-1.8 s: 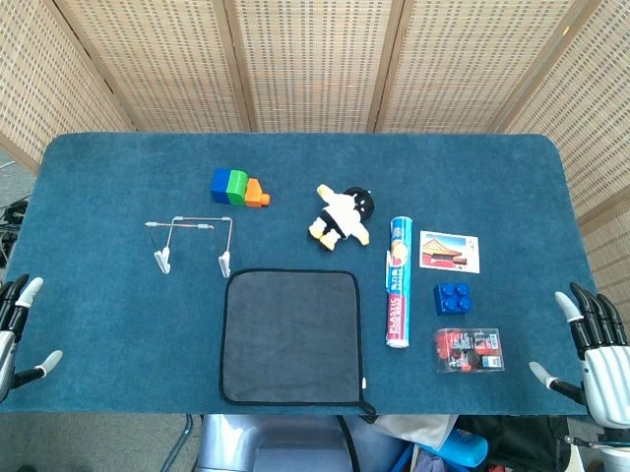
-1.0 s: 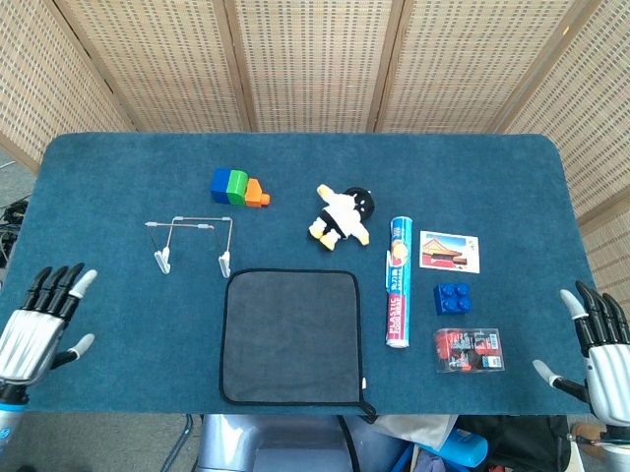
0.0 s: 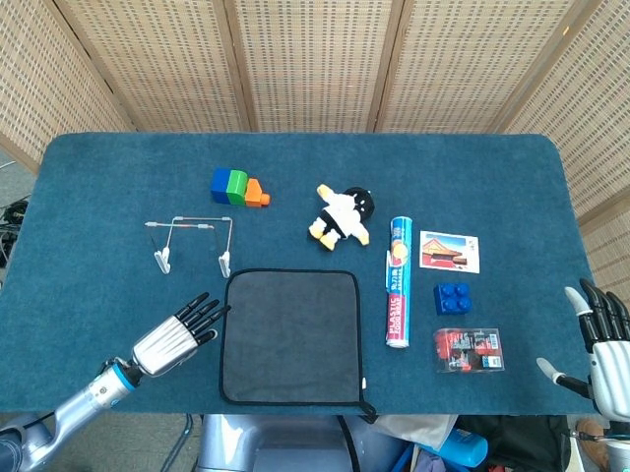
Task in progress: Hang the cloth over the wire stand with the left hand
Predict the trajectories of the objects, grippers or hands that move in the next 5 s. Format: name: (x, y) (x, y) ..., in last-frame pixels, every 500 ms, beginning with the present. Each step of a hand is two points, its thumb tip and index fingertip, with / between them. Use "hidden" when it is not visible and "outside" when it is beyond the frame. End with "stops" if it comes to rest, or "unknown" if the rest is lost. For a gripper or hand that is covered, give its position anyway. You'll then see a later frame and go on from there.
grey and blue cloth: (291, 337) (291, 337) (291, 337) (292, 337) (292, 337) (294, 337) (300, 336) (315, 336) (319, 336) (323, 336) (325, 337)
left robot hand: (210, 337)/(217, 332) (221, 333)/(229, 327) (230, 330)/(240, 323) (235, 330)/(245, 325) (238, 328)/(247, 324) (242, 327)/(250, 324) (260, 325)/(268, 321) (306, 324)/(314, 321) (329, 326)/(337, 322) (346, 329)/(354, 324) (355, 332)/(362, 328)
right robot hand: (538, 360)/(567, 289) (540, 359)/(569, 287) (541, 358)/(570, 286) (542, 358)/(572, 286) (543, 358)/(574, 286) (542, 359)/(572, 286) (543, 359)/(575, 286) (550, 356)/(584, 284) stops

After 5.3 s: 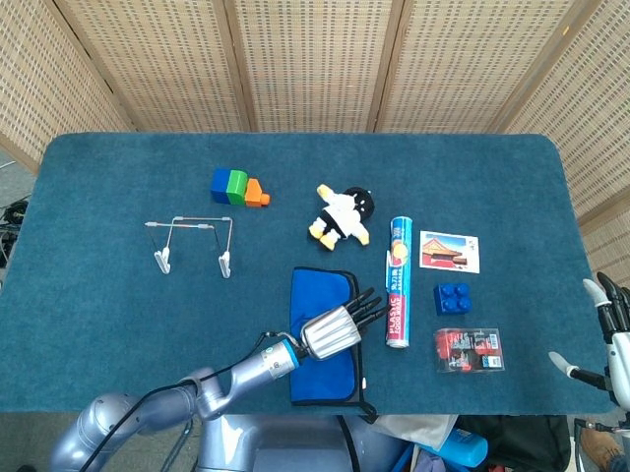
left robot hand: (358, 333)/(365, 329) (360, 332)/(375, 322) (354, 323)/(392, 290) (303, 295)/(329, 251) (289, 287)/(310, 240) (289, 287)/(305, 242) (290, 287)/(300, 249) (294, 285)/(301, 260) (298, 285)/(304, 264) (299, 287)/(303, 269) (299, 288)/(302, 271)
right robot hand: (550, 353)/(585, 280) (552, 354)/(586, 281) (550, 356)/(583, 282) (547, 357)/(578, 283) (545, 356)/(576, 283) (544, 356)/(574, 283) (543, 356)/(571, 282) stops

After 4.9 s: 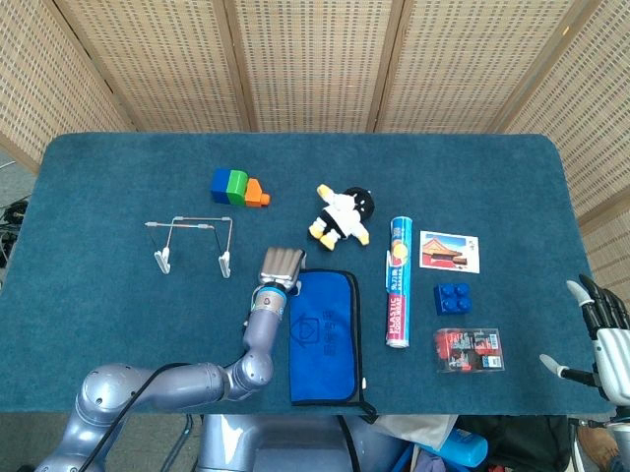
grey and blue cloth: (326, 337) (326, 338) (326, 341) (326, 341) (327, 337) (313, 292) (273, 224) (227, 200) (191, 193) (178, 193) (165, 203)
left robot hand: (299, 287)/(302, 270) (299, 289)/(301, 273) (300, 295)/(303, 281) (299, 296)/(302, 282) (304, 287)/(308, 274) (290, 249)/(293, 235) (242, 203)/(245, 187) (190, 182)/(190, 165) (151, 177)/(150, 160) (134, 181)/(132, 166) (121, 198)/(118, 183)
right robot hand: (541, 356)/(568, 282) (541, 357)/(568, 283) (541, 357)/(568, 283) (541, 358)/(568, 284) (541, 359)/(566, 285) (539, 360)/(563, 286) (536, 362)/(559, 287) (532, 363)/(553, 289) (529, 365)/(548, 291) stops

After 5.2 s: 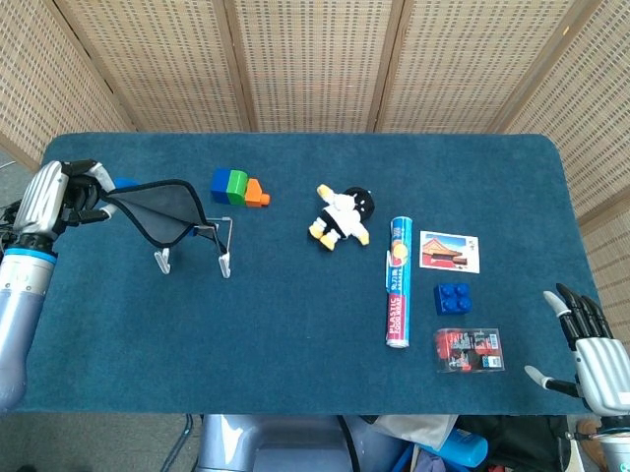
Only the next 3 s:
grey and blue cloth: (157, 209) (157, 237) (169, 244) (172, 250) (174, 249) (180, 243) (179, 242)
left robot hand: (113, 207)/(110, 191) (110, 241)/(109, 225) (124, 271)/(126, 257) (131, 288)/(130, 267) (132, 295)/(127, 249) (103, 302)/(95, 229) (65, 306)/(49, 229)

